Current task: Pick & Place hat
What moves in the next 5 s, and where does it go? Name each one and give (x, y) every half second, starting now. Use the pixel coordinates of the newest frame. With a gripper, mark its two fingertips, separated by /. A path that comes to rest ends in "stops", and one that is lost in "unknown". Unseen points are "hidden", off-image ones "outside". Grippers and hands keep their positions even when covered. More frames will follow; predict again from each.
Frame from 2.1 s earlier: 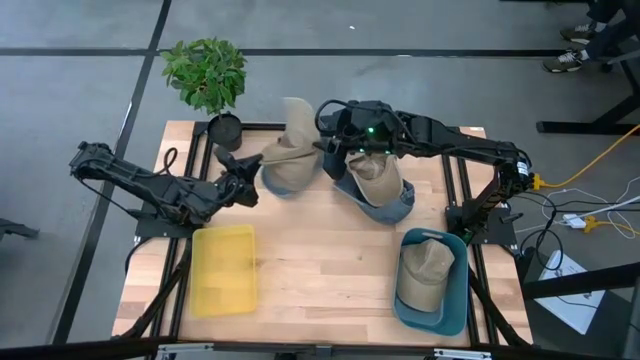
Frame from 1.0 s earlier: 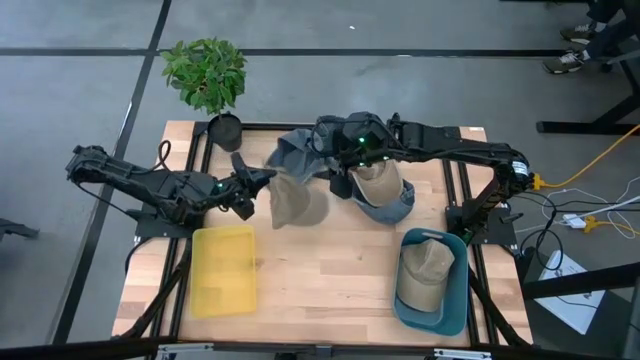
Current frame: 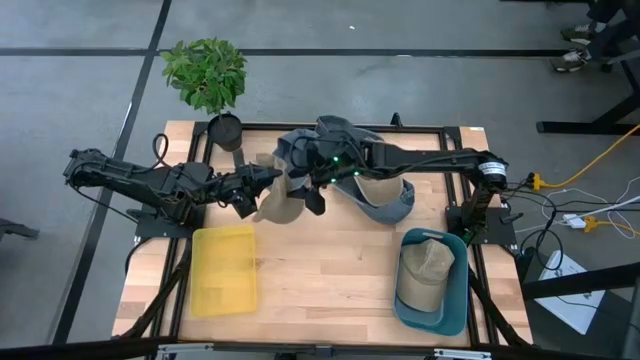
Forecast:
beige cap: (280, 192) (279, 194) (276, 191) (280, 194) (286, 189) (290, 170) (288, 167) (281, 176) (273, 188) (273, 196) (277, 201)
robot's left gripper: (282, 173)/(283, 175) (282, 173)/(282, 174) (282, 173)/(282, 174) (281, 169)/(281, 171) (274, 156)/(276, 164) (268, 150)/(275, 165) (277, 157)/(283, 174) (281, 169)/(281, 170) (271, 181)/(271, 181) (271, 193)/(271, 193) (271, 201)/(271, 201)
robot's right gripper: (285, 195)/(286, 178) (281, 194)/(280, 177) (280, 191)/(280, 174) (281, 184)/(281, 184) (292, 180)/(292, 180) (298, 157)/(298, 157) (293, 159)/(293, 159) (291, 165)/(291, 164) (288, 187)/(291, 174) (284, 190)/(288, 167) (284, 199)/(285, 176)

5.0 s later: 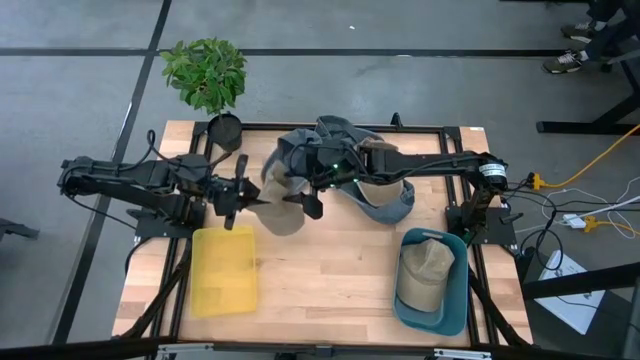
beige cap: (277, 201) (278, 204) (281, 204) (295, 207) (318, 210) (340, 212) (361, 242) (375, 270) (381, 286) (390, 273) (412, 275)
robot's left gripper: (271, 201)/(271, 201) (274, 199)/(274, 199) (277, 190)/(277, 191) (277, 185)/(277, 186) (273, 183)/(272, 194) (271, 175)/(270, 187) stops
robot's right gripper: (284, 199)/(285, 176) (282, 201)/(282, 182) (283, 194)/(283, 189) (286, 194)/(286, 194) (298, 198)/(298, 197) (337, 199)/(337, 198) (365, 236)/(366, 236) (380, 267)/(380, 267) (384, 273)/(384, 273) (390, 265)/(391, 264) (423, 259)/(423, 259)

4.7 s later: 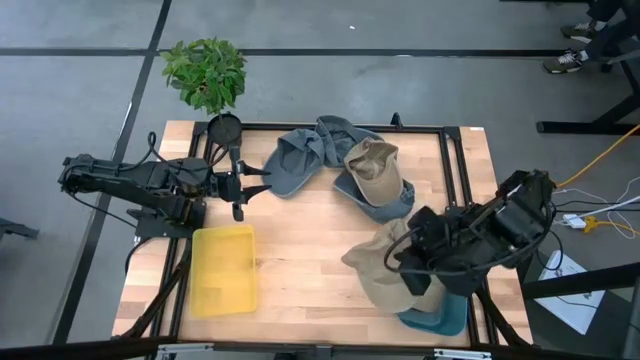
beige cap: (395, 269) (424, 280) (436, 285) (431, 280) (425, 277) stops
robot's right gripper: (395, 256)/(396, 256) (441, 271)/(441, 271) (435, 269)/(436, 269) (447, 273)/(448, 273) (437, 269)/(447, 266) (413, 248)/(429, 242) (380, 190)/(394, 182) (362, 179)/(375, 170) (355, 185)/(367, 178) (353, 183)/(364, 176) (348, 190)/(359, 183)

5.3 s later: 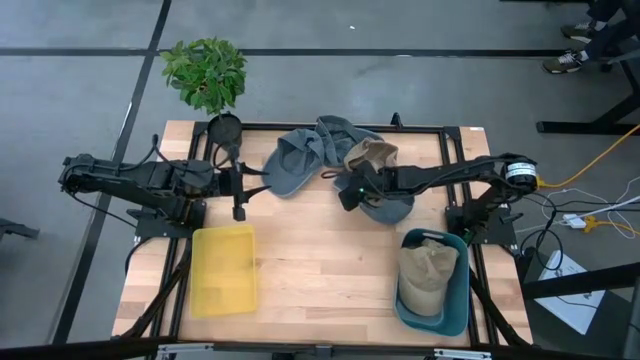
beige cap: (374, 170) (373, 168) (372, 166) (367, 153) (359, 134) (351, 115) (327, 131) (305, 147) (292, 151) (289, 156) (293, 166)
blue denim cap: (294, 162) (293, 162) (292, 162) (286, 163) (277, 164) (268, 166) stops
blue denim cap: (347, 142) (346, 142) (345, 141) (339, 141) (329, 142) (319, 143) stops
blue denim cap: (377, 196) (377, 194) (378, 192) (372, 192) (362, 194) (352, 196) stops
robot's left gripper: (269, 175)/(270, 186) (268, 176)/(269, 187) (268, 177)/(268, 188) (267, 178)/(268, 188) (266, 179)/(267, 189) (268, 178)/(268, 188) (274, 180)/(274, 190) (277, 172)/(278, 183) (266, 149)/(271, 158) (269, 144)/(277, 160) (279, 146)/(285, 164)
robot's right gripper: (348, 191)/(359, 184) (358, 186)/(370, 181) (364, 180)/(365, 180) (348, 180)/(349, 179) (340, 174)/(340, 174) (341, 147)/(342, 146) (331, 167)/(331, 166) (321, 152)/(321, 152) (318, 157)/(318, 157) (315, 163)/(315, 163) (317, 178)/(317, 178)

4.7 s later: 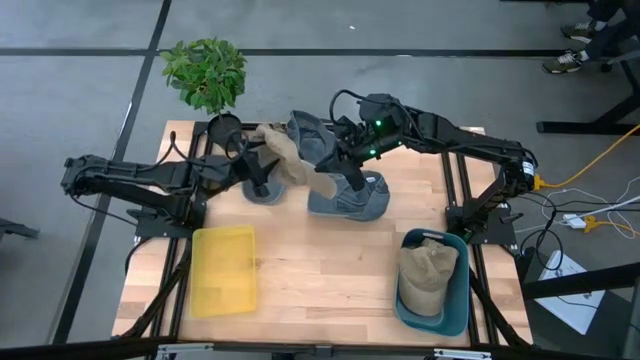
beige cap: (292, 161) (294, 169) (296, 170) (290, 193) (256, 232) (284, 211) (282, 181) (286, 177) (286, 174) (290, 175) (295, 176)
robot's left gripper: (271, 142)/(279, 159) (280, 149)/(286, 165) (283, 156)/(283, 158) (277, 173)/(277, 175) (262, 209)/(261, 211) (261, 196)/(260, 198) (267, 168)/(268, 170) (283, 162)/(283, 164) (287, 158)/(287, 160) (283, 159)/(285, 166) (274, 165)/(276, 177)
robot's right gripper: (315, 170)/(315, 170) (317, 182)/(316, 181) (316, 181)/(316, 181) (325, 174)/(325, 172) (329, 170)/(329, 165) (311, 192)/(311, 181) (295, 173)/(299, 159) (292, 171)/(296, 156) (291, 171)/(295, 156) (298, 166)/(298, 165) (299, 158)/(299, 158)

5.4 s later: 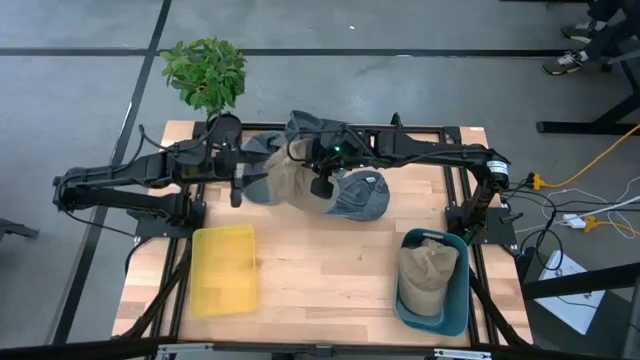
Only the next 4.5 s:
beige cap: (299, 178) (291, 185) (293, 185) (291, 179) (288, 172) (288, 175) (278, 184) (272, 180) stops
robot's left gripper: (266, 161)/(268, 174) (273, 167)/(274, 180) (294, 168)/(294, 181) (271, 162)/(273, 176) (266, 163)/(266, 176) (275, 165)/(276, 178) (275, 173)/(276, 174) (268, 169)/(268, 169) (264, 166)/(264, 166) (267, 170)/(267, 170)
robot's right gripper: (303, 165)/(303, 165) (290, 174)/(290, 174) (289, 174)/(289, 174) (290, 175)/(290, 175) (292, 161)/(292, 161) (290, 163)/(290, 163) (290, 166)/(291, 162) (286, 175)/(291, 159) (279, 175)/(284, 157) (271, 175)/(275, 157)

